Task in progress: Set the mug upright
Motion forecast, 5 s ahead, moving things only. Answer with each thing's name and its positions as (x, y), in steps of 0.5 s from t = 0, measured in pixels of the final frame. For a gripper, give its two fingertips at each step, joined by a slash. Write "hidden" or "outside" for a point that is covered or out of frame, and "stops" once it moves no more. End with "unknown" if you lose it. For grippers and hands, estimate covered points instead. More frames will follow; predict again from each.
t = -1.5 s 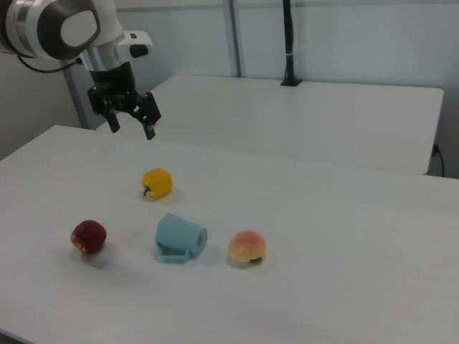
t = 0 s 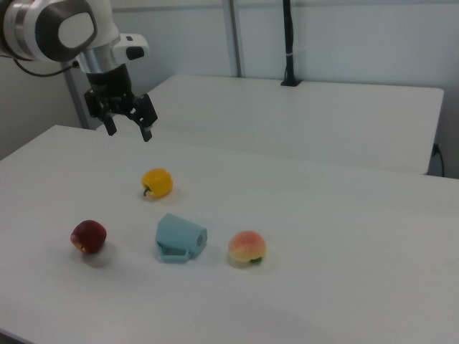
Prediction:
light blue mug: (180, 238) (180, 238) (180, 238) (180, 238) (180, 238) (180, 238) (180, 238) (178, 238) (177, 237) (171, 215) (166, 194)
gripper: (148, 139)/(115, 134) (137, 149)/(106, 144) (140, 164)/(112, 163) (157, 189)/(133, 192) (167, 210)/(146, 219) (184, 223)/(165, 235) (196, 226)/(179, 240) (198, 231)/(192, 236) (192, 231)/(191, 232) (174, 219)/(172, 219) (175, 196)/(173, 196)

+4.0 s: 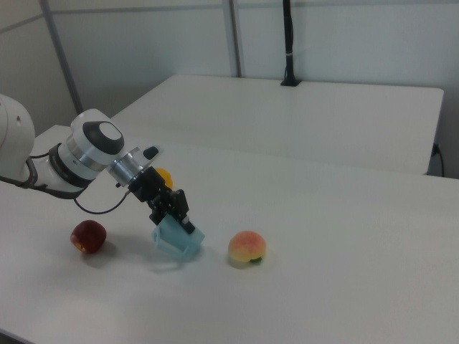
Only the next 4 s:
light blue mug: (177, 238) (172, 217) (166, 196) (175, 197) (186, 205) (192, 207) (198, 209) stops
gripper: (194, 231)/(192, 232) (175, 220)/(174, 220) (174, 198)/(172, 198) (194, 203)/(191, 202) (211, 214)/(209, 214) (222, 212)/(220, 211) (214, 216)/(212, 215) (222, 186)/(197, 180) (155, 130)/(126, 118)

